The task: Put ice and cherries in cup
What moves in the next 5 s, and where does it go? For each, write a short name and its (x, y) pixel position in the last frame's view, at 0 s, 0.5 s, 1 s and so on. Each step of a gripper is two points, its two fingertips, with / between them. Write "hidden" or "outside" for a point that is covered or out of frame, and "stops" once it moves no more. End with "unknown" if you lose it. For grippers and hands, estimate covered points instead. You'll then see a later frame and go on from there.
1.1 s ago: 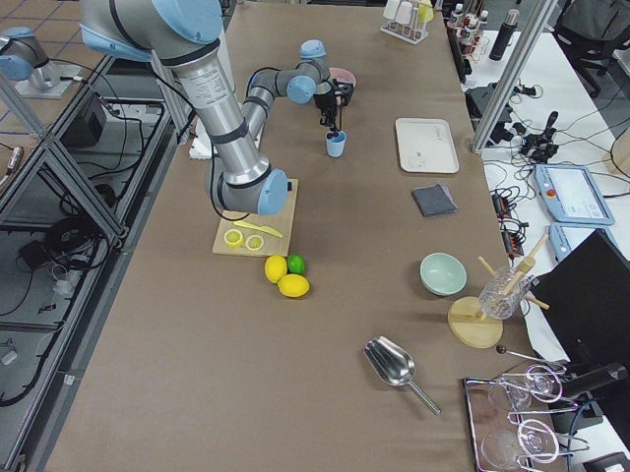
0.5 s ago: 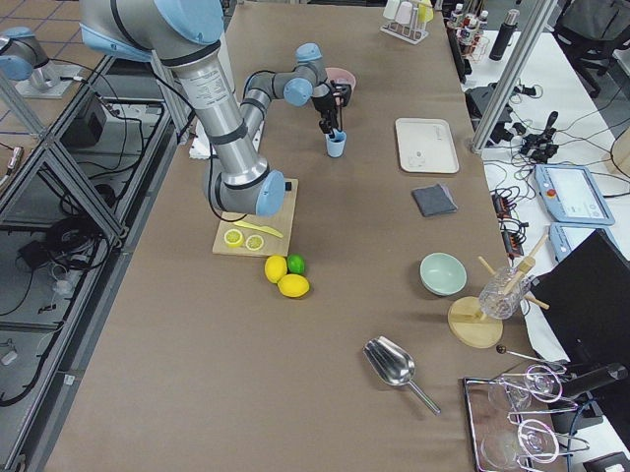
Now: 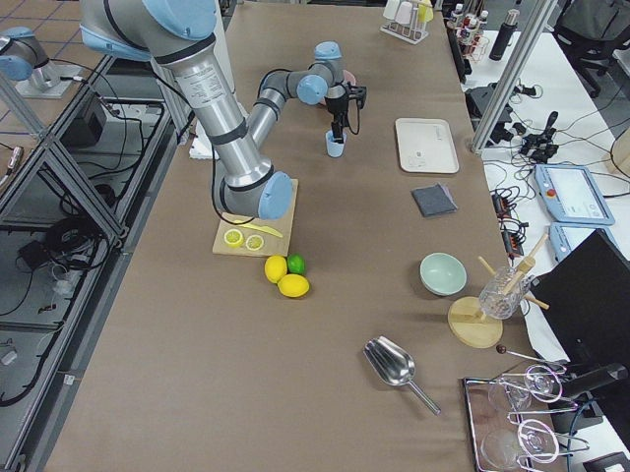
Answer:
robot's right gripper: (345, 129)/(341, 144) (371, 144)/(372, 162) (382, 187)/(389, 207) (355, 257)/(359, 284) (333, 300)/(329, 331) (334, 294)/(329, 327) (333, 294)/(327, 326) (328, 298)/(322, 330) stops

